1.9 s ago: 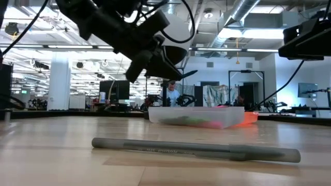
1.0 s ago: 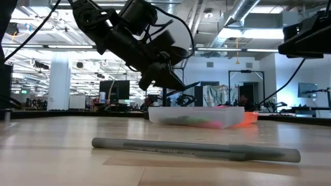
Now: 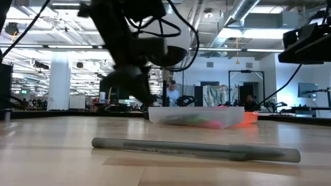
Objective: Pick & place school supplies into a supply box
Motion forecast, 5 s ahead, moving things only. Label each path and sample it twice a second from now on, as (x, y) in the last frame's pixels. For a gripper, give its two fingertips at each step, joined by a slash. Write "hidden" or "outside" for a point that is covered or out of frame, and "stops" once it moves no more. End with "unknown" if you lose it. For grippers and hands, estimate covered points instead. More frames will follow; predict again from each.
grey ballpoint pen: (196, 150) (196, 150) (196, 150) (196, 150) (196, 150) (196, 150) (201, 147) (202, 146) (239, 141) (254, 130) (224, 86)
robot's left gripper: (151, 99)/(148, 105) (91, 91)/(85, 98) (68, 10)/(64, 11) (61, 6)/(56, 6) (62, 22)/(58, 24) (66, 26)/(62, 28) (66, 27)/(62, 29) (66, 27)/(62, 29) (64, 29)/(60, 32) (63, 31)/(59, 34) (63, 31)/(59, 34)
robot's right gripper: (295, 58)/(280, 60) (290, 54)/(276, 57) (262, 50)/(244, 54) (192, 66)/(184, 69) (205, 96)/(193, 97) (197, 141)/(186, 135) (208, 171)/(199, 161) (221, 171)/(220, 170) (258, 151)/(257, 150) (265, 133)/(265, 133) (235, 88)/(235, 88)

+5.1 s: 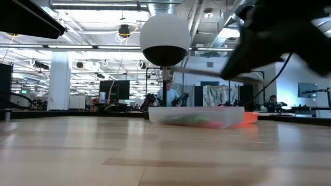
grey ballpoint pen: (216, 75) (199, 88) (199, 97) (189, 110) (186, 112) (184, 115) stops
robot's left gripper: (63, 31)/(59, 34) (63, 31)/(59, 34) (63, 31)/(59, 34) (62, 34)/(57, 37) (55, 46)/(48, 49) (21, 82)/(11, 84) outside outside outside outside outside
robot's right gripper: (224, 77)/(224, 77) (198, 88)/(198, 87) (199, 97)/(200, 97) (197, 92)/(200, 88) (217, 40)/(218, 36) (277, 17)/(272, 15) (291, 34)/(284, 32) (314, 46)/(303, 43) (317, 49)/(306, 48) (322, 56)/(309, 54) (322, 54)/(309, 53)

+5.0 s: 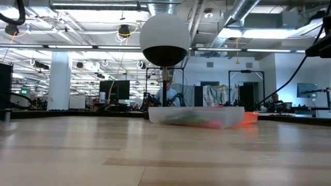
blue pen: hidden (7, 125) (11, 126) (30, 129) (60, 130) (99, 127) (138, 124) (170, 108) (187, 91) (189, 107) (189, 119)
robot's left gripper: outside outside outside outside (62, 139)/(58, 141) (130, 129)/(129, 130) (142, 127)/(141, 127) (157, 111)/(156, 112) (181, 90)/(181, 91) (183, 91)/(183, 94) (173, 86)/(173, 93)
robot's right gripper: (322, 54)/(309, 53) (323, 51)/(309, 51) (323, 50)/(310, 50) (325, 51)/(311, 51) (325, 51)/(311, 51) (326, 51)/(311, 51) (329, 53)/(314, 53) (329, 53)/(314, 53) (329, 53)/(314, 53) (329, 53)/(314, 53) (284, 56)/(279, 55)

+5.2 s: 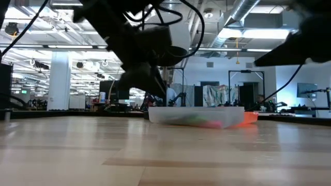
grey ballpoint pen: (184, 118) (184, 118) (184, 118) (184, 118) (184, 118) (183, 118) (179, 118) (176, 118) (178, 118) stops
blue pen: (189, 119) (189, 119) (189, 119) (189, 119) (189, 119) (188, 119) (184, 119) (181, 119) (182, 120) (183, 121) (181, 123)
translucent supply box: (197, 117) (197, 117) (197, 117) (197, 117) (197, 117) (196, 117) (193, 117) (190, 117) stops
orange box lid: (222, 117) (222, 117) (222, 117) (222, 117) (222, 117) (222, 117) (221, 117) (220, 116) (215, 114) (208, 108) (201, 99)
green highlighter: (195, 120) (195, 120) (195, 120) (195, 120) (195, 120) (195, 120) (190, 120) (186, 120) (193, 121) (202, 122) (208, 124)
pink highlighter: (211, 125) (211, 125) (211, 125) (211, 125) (211, 125) (210, 124) (204, 124) (198, 124) (209, 125) (221, 127) (232, 129)
robot's left gripper: (164, 89)/(164, 95) (151, 87)/(148, 95) (137, 83)/(135, 92) (137, 83)/(135, 92) (140, 83)/(138, 91) stops
robot's right gripper: (255, 65)/(256, 64) (220, 83)/(224, 82) (222, 102)/(226, 101) (229, 109)/(233, 109) (236, 113)/(240, 112) (242, 115)/(245, 114) (245, 116)/(246, 116) (244, 114)/(244, 114) (242, 111)/(242, 111) (230, 94)/(230, 94) (223, 79)/(223, 79)

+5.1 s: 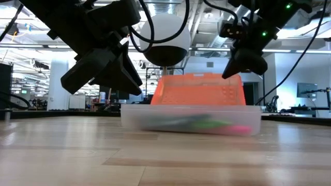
dark pen: (174, 122) (178, 122) (175, 124) (170, 127) stops
blue pen: (181, 123) (184, 124) (182, 125) (176, 129) stops
translucent supply box: (191, 119) (193, 120) (190, 121) (184, 122) (182, 122) stops
orange box lid: (199, 97) (198, 93) (196, 87) (196, 83) (198, 96) hidden hidden hidden hidden hidden hidden
green highlighter: (209, 124) (215, 125) (209, 125) (199, 126) (197, 126) stops
pink highlighter: (234, 130) (238, 130) (232, 132) (222, 134) stops
robot's left gripper: (140, 84)/(139, 92) (141, 105)/(140, 111) (142, 107)/(141, 113) (147, 116)/(146, 122) (146, 115)/(146, 122) (146, 115)/(145, 122) (149, 110)/(148, 117) stops
robot's right gripper: (223, 77)/(223, 77) (224, 72)/(224, 72) (221, 56)/(221, 56) (225, 46)/(225, 46) (226, 39)/(226, 39) (231, 28)/(231, 28) (232, 72)/(233, 71) (220, 95)/(224, 94) (234, 107)/(238, 107) (238, 109)/(242, 110) (234, 118)/(238, 119)

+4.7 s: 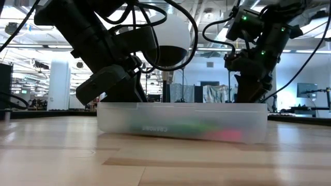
dark pen: (170, 128) (167, 128) (163, 128) (154, 128) (148, 128) (142, 128) hidden hidden hidden hidden hidden
grey ballpoint pen: (179, 126) (177, 126) (173, 126) (163, 126) (157, 126) (151, 126) (156, 114) (157, 110) (158, 109) (158, 109) hidden
blue pen: (176, 130) (174, 130) (170, 130) (160, 130) (154, 130) (149, 130) (176, 112) (187, 105) (186, 105) (186, 105) hidden
translucent supply box: (182, 122) (181, 122) (178, 122) (169, 123) (165, 123) (162, 123) (158, 123) (155, 123) (154, 123) (153, 122) (158, 123)
orange box lid: hidden hidden hidden (209, 112) (204, 105) (201, 100) (209, 103) (212, 104) (208, 100) (203, 88) (207, 81)
green highlighter: (198, 128) (195, 128) (190, 128) (178, 128) (167, 128) (160, 129) hidden hidden hidden hidden hidden
pink highlighter: (221, 135) (220, 135) (217, 135) (208, 135) (200, 136) (194, 136) (170, 136) (159, 136) stops
robot's right gripper: (237, 109)/(241, 110) (233, 124)/(236, 125) (225, 106)/(228, 109) (227, 101)/(227, 105) (220, 89)/(219, 95) (216, 77)/(214, 84) (231, 84)/(229, 91) (231, 83)/(229, 90) (228, 75)/(226, 78) (225, 57)/(223, 60) (226, 40)/(224, 44)

